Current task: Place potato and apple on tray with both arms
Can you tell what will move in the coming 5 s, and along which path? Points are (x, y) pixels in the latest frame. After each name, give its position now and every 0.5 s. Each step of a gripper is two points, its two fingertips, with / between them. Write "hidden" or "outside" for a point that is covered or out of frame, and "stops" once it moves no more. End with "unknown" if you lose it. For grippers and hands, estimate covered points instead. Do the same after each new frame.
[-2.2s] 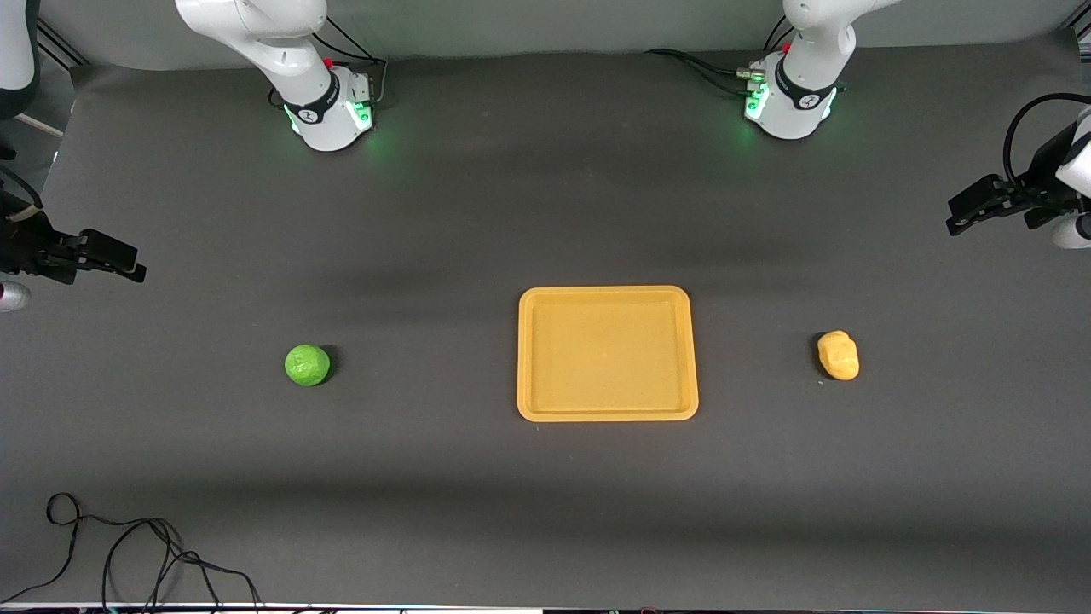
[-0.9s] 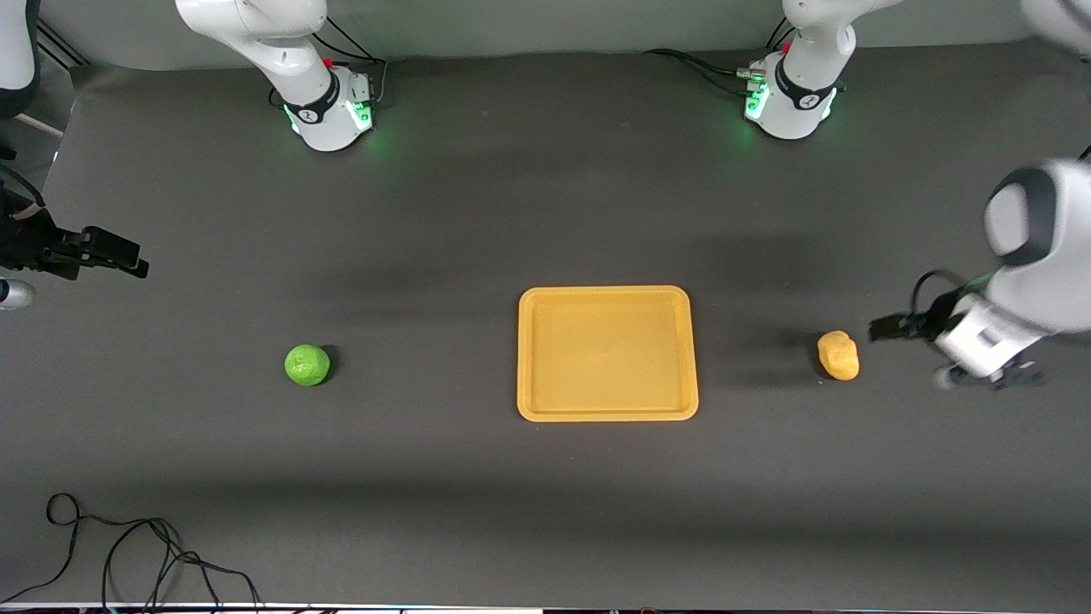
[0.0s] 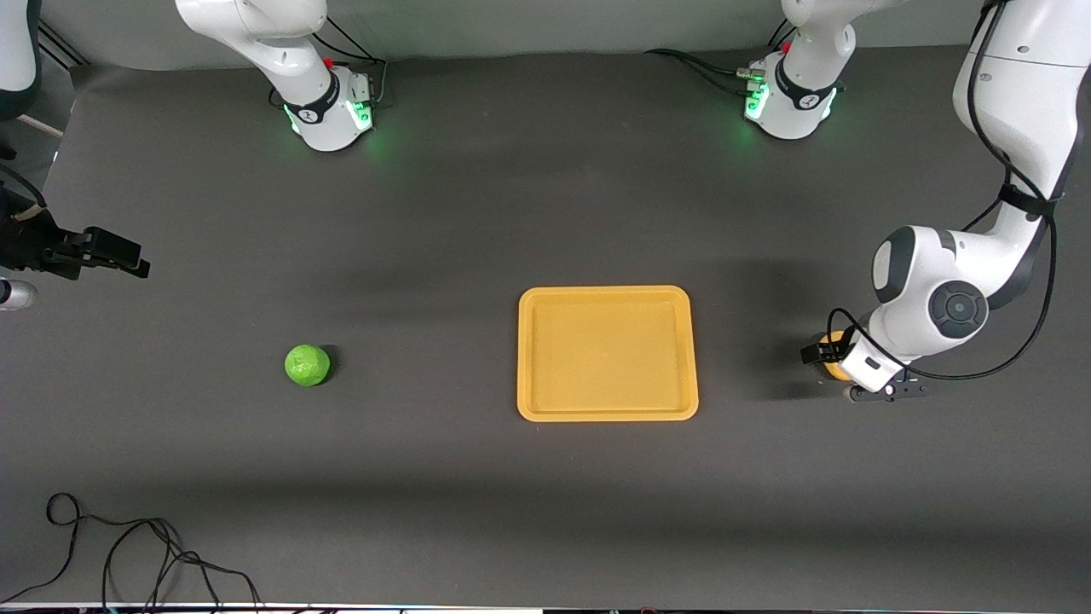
yellow potato: (837, 355) (837, 355) (837, 355) (837, 355) (795, 328) (697, 332) hidden hidden (656, 343) stops
robot's left gripper: (810, 360)/(857, 356) (815, 360)/(862, 355) (821, 359)/(860, 355) (827, 356)/(857, 354) (781, 325)/(817, 325) (681, 328)/(714, 327) (649, 339)/(679, 337) (644, 344)/(673, 340) (648, 352)/(695, 345) (754, 346)/(814, 328) (879, 328)/(945, 318)
robot's right gripper: (81, 273)/(144, 271) (82, 273)/(145, 271) (82, 273)/(145, 271) (83, 273)/(146, 271) (83, 273)/(146, 271) (84, 273)/(147, 272) (117, 293)/(181, 287) (178, 326)/(235, 320) (247, 359)/(295, 353) (277, 364)/(322, 358) (284, 368)/(325, 364)

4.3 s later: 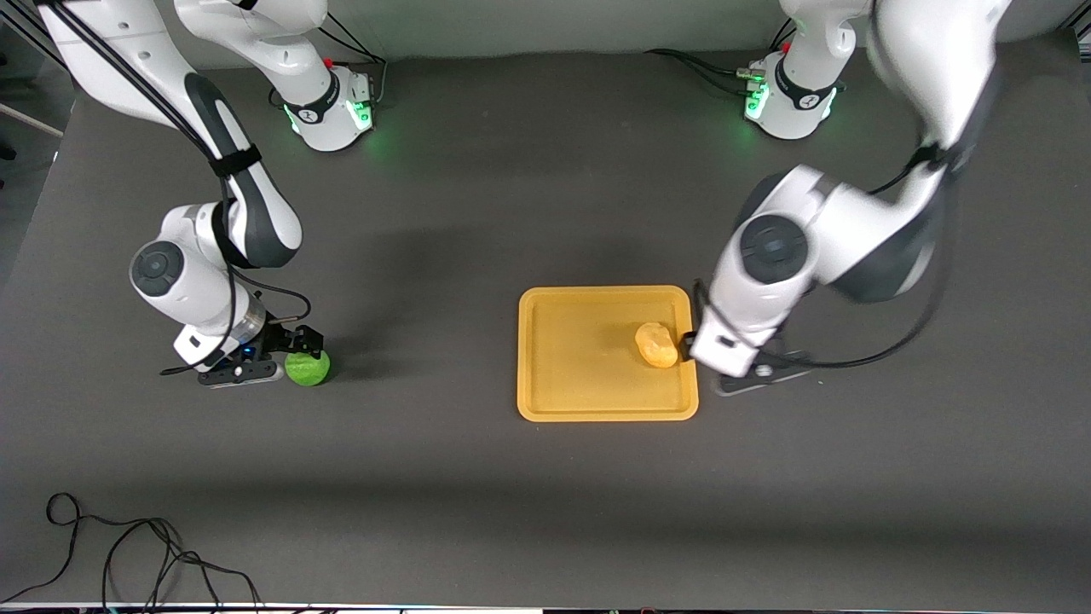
green apple: (307, 365) (305, 366) (303, 366) (264, 349) (288, 315) (439, 285) (568, 278) (577, 309) (587, 340) (585, 357) (583, 360)
robot's left gripper: (697, 356)/(750, 341) (846, 342)/(910, 329) (880, 303)/(950, 294) (883, 277)/(950, 270) (882, 243)/(951, 239) (877, 242)/(944, 239) (920, 237)/(992, 231) stops
robot's right gripper: (270, 360)/(316, 355) (282, 368)/(325, 363) (288, 370)/(321, 366) (253, 361)/(290, 356) (203, 312)/(250, 305) (446, 272)/(493, 269) (562, 270)/(605, 265) (576, 321)/(613, 316) (571, 346)/(606, 342) (571, 357)/(605, 353) (564, 362)/(606, 359)

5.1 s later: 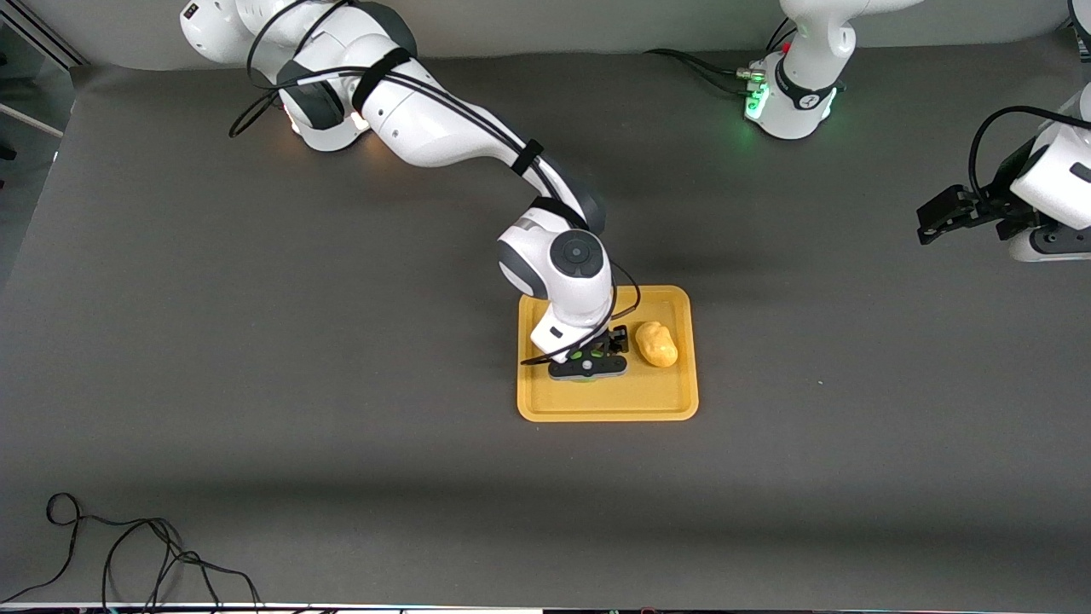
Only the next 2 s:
robot's right gripper: (565, 361)/(609, 358) (541, 338)/(594, 337) (405, 318)/(470, 319) (217, 300)/(285, 299) (109, 265)/(176, 260)

